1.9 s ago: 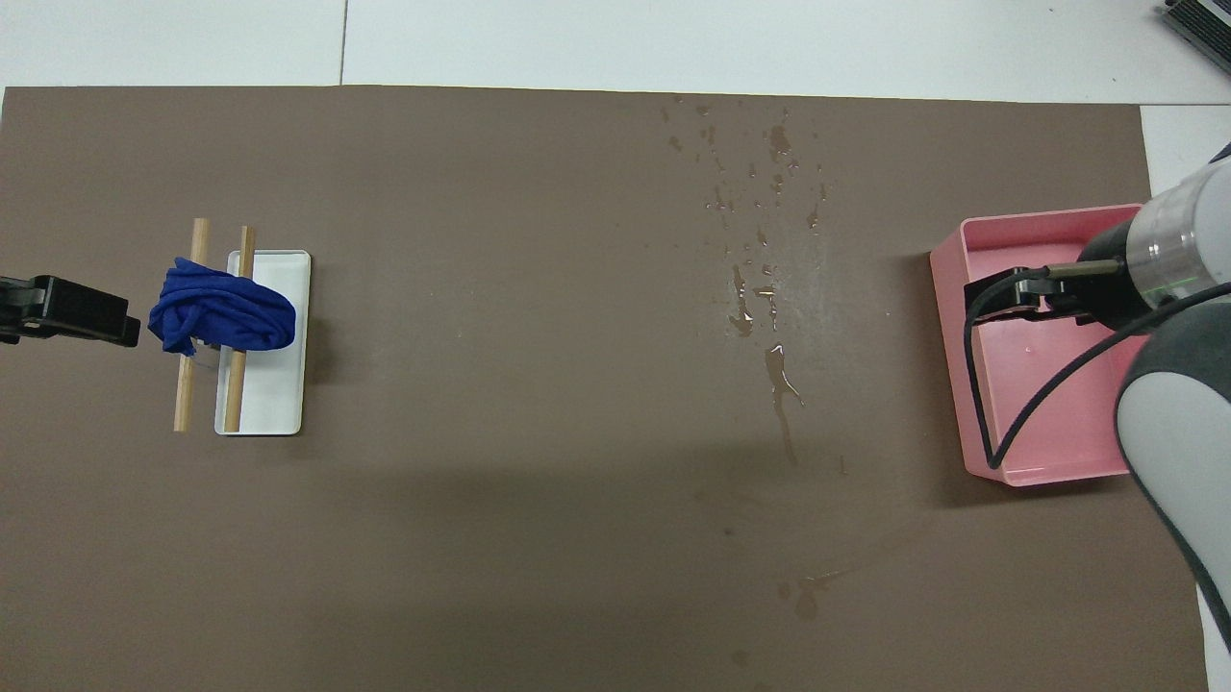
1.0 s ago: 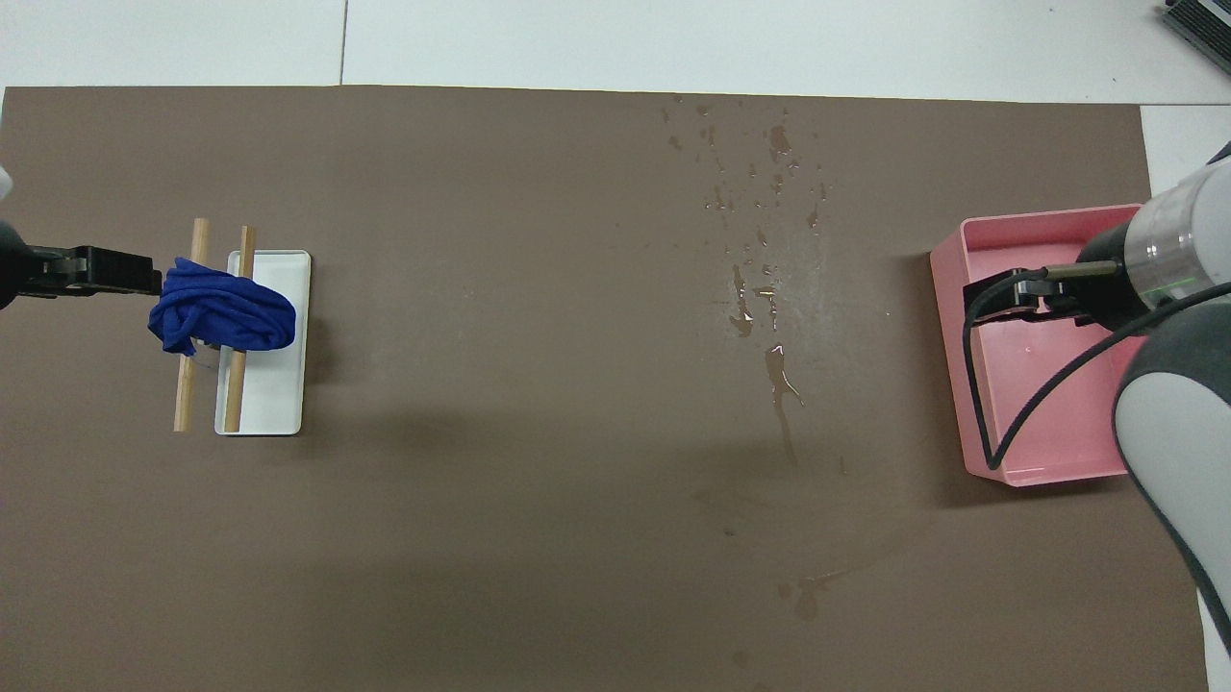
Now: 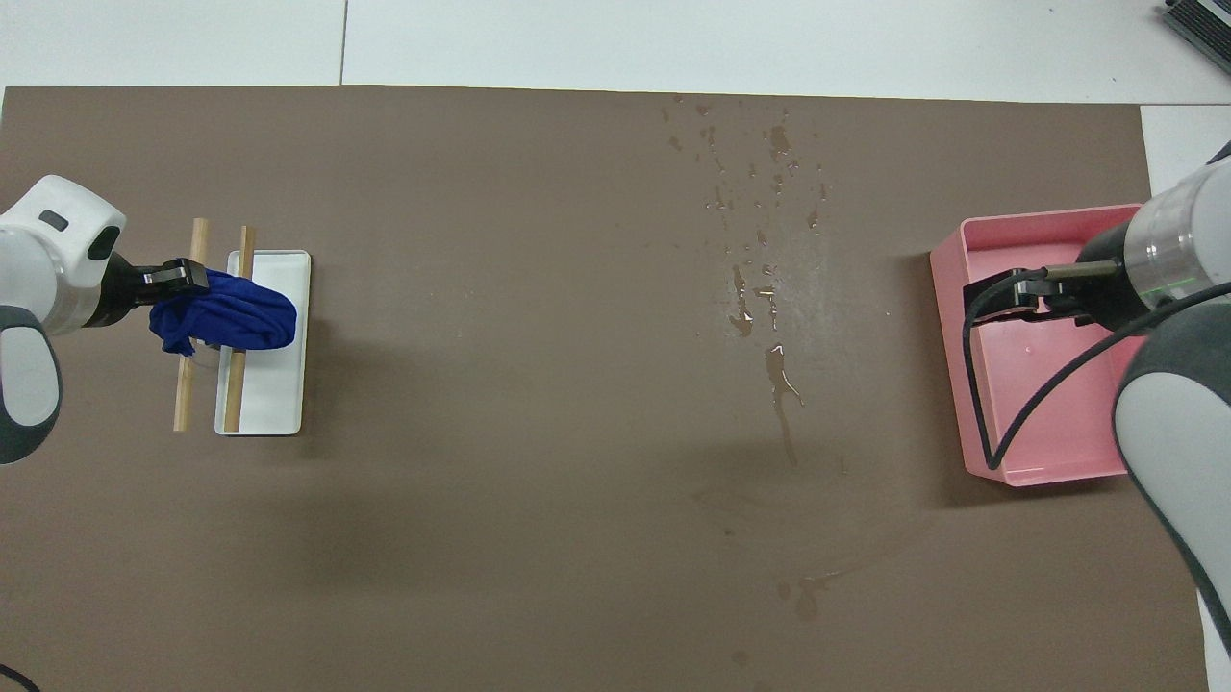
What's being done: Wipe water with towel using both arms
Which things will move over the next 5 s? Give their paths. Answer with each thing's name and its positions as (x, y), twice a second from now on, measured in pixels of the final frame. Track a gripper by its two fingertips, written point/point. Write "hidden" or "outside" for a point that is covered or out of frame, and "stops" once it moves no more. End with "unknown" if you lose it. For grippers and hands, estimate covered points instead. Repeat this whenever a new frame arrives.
blue towel: (223, 309) (223, 308) (228, 303) (416, 289) (563, 299) (638, 301) (682, 291) (738, 305) (769, 310) stops
robot's left gripper: (199, 282)/(155, 293) (179, 283)/(170, 286) (184, 279)/(178, 285) (359, 252)/(358, 262) (551, 267)/(553, 278) (607, 269)/(610, 280) (654, 261)/(658, 271) (735, 287)/(739, 298) (745, 296)/(750, 307) (744, 291)/(749, 302) (724, 255)/(749, 319)
robot's right gripper: (1073, 315)/(972, 316) (1073, 315)/(971, 316) (1073, 316)/(971, 317) (1072, 316)/(970, 317) (1035, 329)/(940, 321) (940, 344)/(869, 289) (850, 315)/(825, 217) (760, 337)/(741, 239) (755, 331)/(741, 250) (744, 300)/(740, 276) (743, 299)/(739, 280)

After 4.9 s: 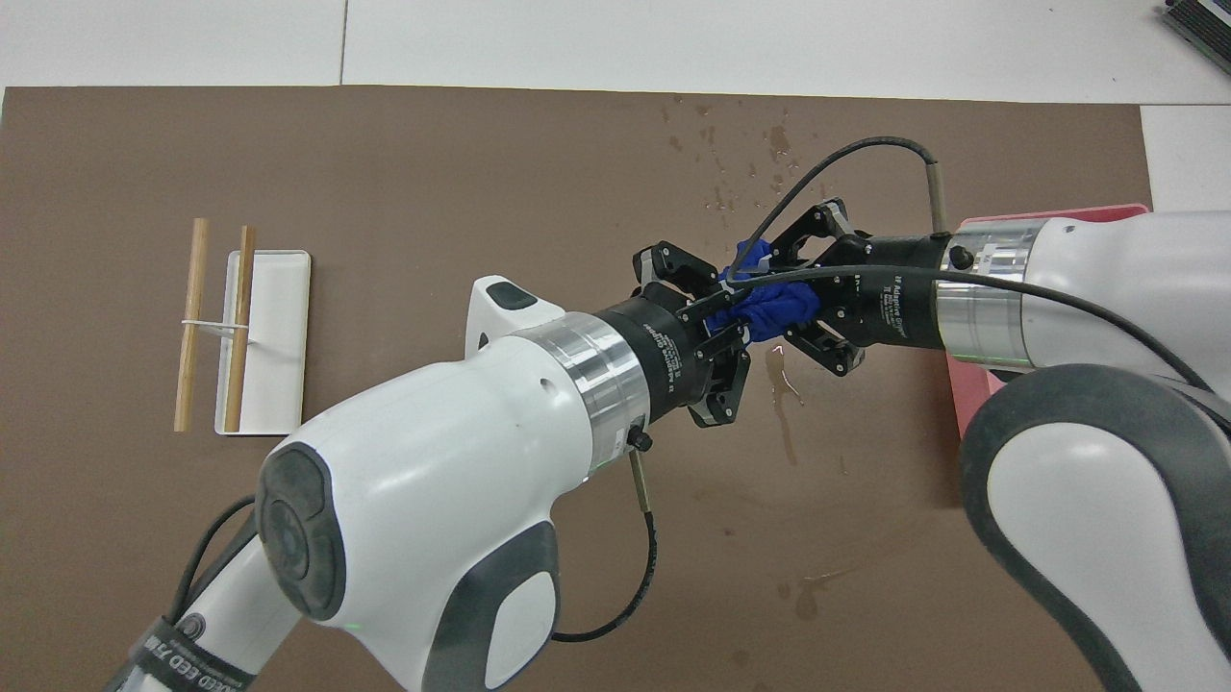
blue towel: (769, 300) (757, 328) (774, 385) (819, 463) (818, 456) (804, 422) (796, 398) (782, 342) (769, 294) (759, 278) (758, 283)
robot's left gripper: (739, 274)/(754, 314) (617, 173)/(649, 281) (474, 150)/(475, 253) (360, 190)/(308, 266) (263, 277)/(167, 300) (153, 324)/(43, 322) (161, 336)/(52, 333) stops
robot's right gripper: (744, 298)/(740, 279) (738, 321)/(731, 304) (785, 416)/(770, 410) (819, 479)/(804, 480) (815, 453)/(802, 456) (796, 417)/(784, 419) (789, 379)/(777, 380) (776, 326)/(764, 328) (756, 278)/(744, 279) (751, 268)/(739, 269) (757, 311)/(745, 313)

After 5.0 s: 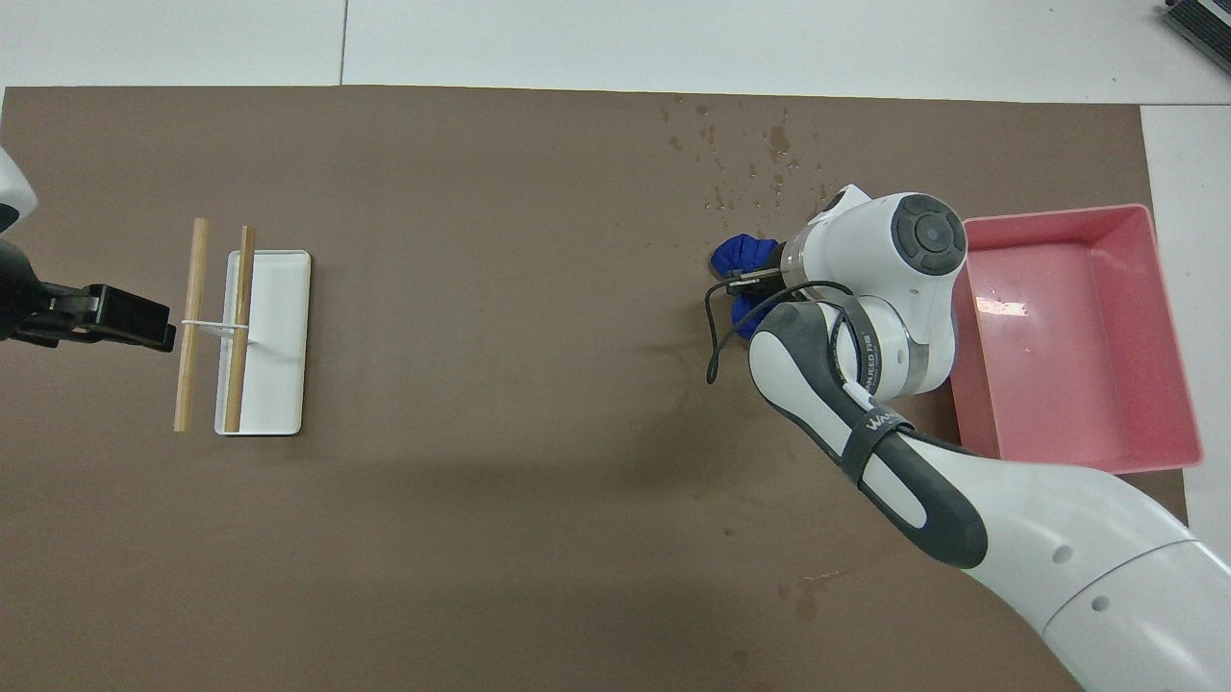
blue towel: (758, 283) (786, 360) (806, 405) (812, 412) (804, 385) (793, 344) (788, 309) (797, 288) (843, 282) (935, 294) (1099, 326)
robot's right gripper: (757, 311)/(745, 312) (783, 355)/(771, 356) (812, 408)/(799, 409) (817, 418)/(803, 418) (802, 369)/(789, 369) (788, 323)/(776, 323) (782, 274)/(770, 275) (800, 251)/(788, 255) (850, 259)/(836, 262) (1014, 297)/(997, 301) (1198, 323)/(1182, 330)

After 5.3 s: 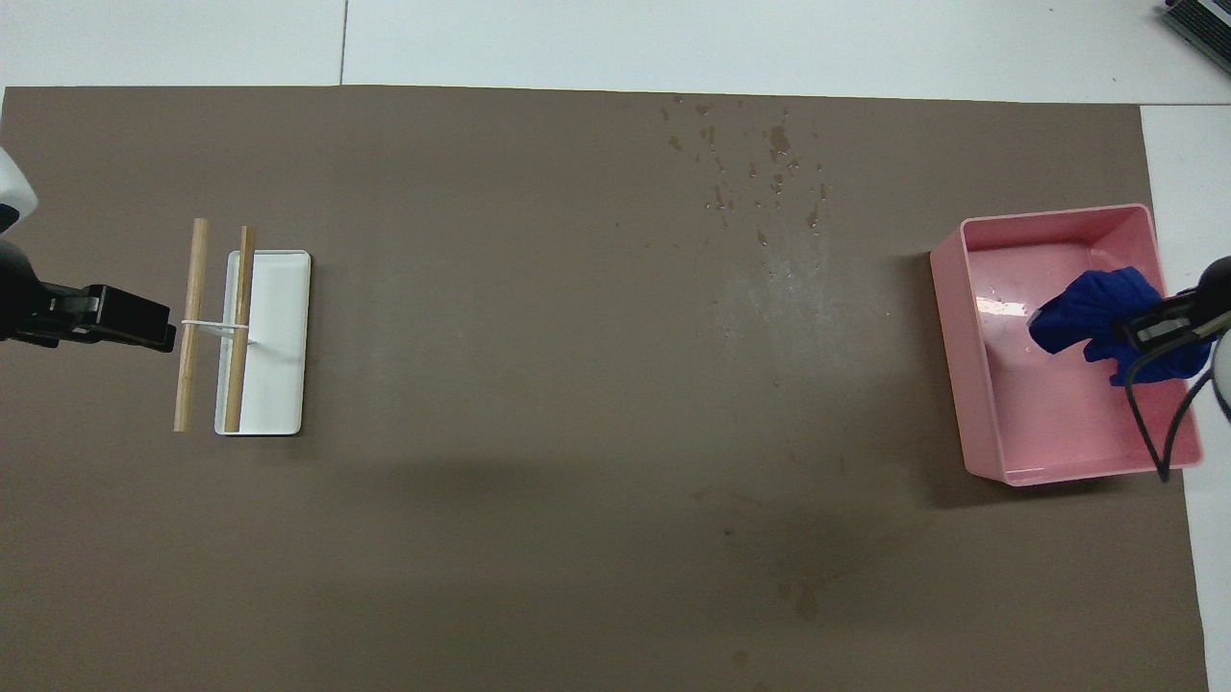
blue towel: (1114, 325) (1075, 339) (1031, 356) stops
robot's right gripper: (1133, 322)/(1119, 329) (1116, 326)/(1079, 343) (1172, 295)/(1094, 331) outside/(1152, 364) (1215, 342)/(1108, 380) (1203, 340)/(1095, 372) (1171, 317)/(1066, 351) (1182, 272)/(1080, 304) (1164, 301)/(1063, 331) (1160, 325)/(1061, 351) (1162, 344)/(1064, 368)

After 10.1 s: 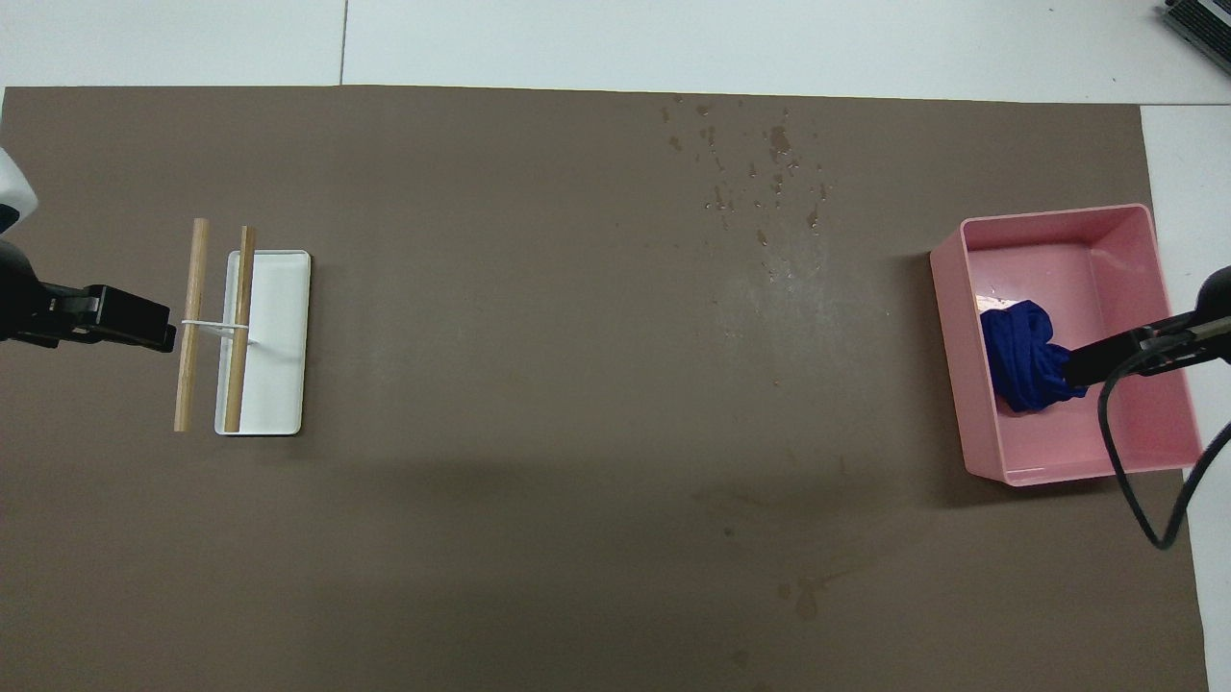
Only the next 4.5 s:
robot's right gripper: (1170, 351)/(1071, 374) (1170, 351)/(1071, 374) (1170, 351)/(1071, 375) (1170, 352)/(1071, 375) (1166, 351)/(1068, 375) (1166, 351)/(1067, 375) (1166, 351)/(1067, 375) (1170, 350)/(1071, 373) (1162, 328)/(1063, 351) (1163, 328)/(1064, 352)

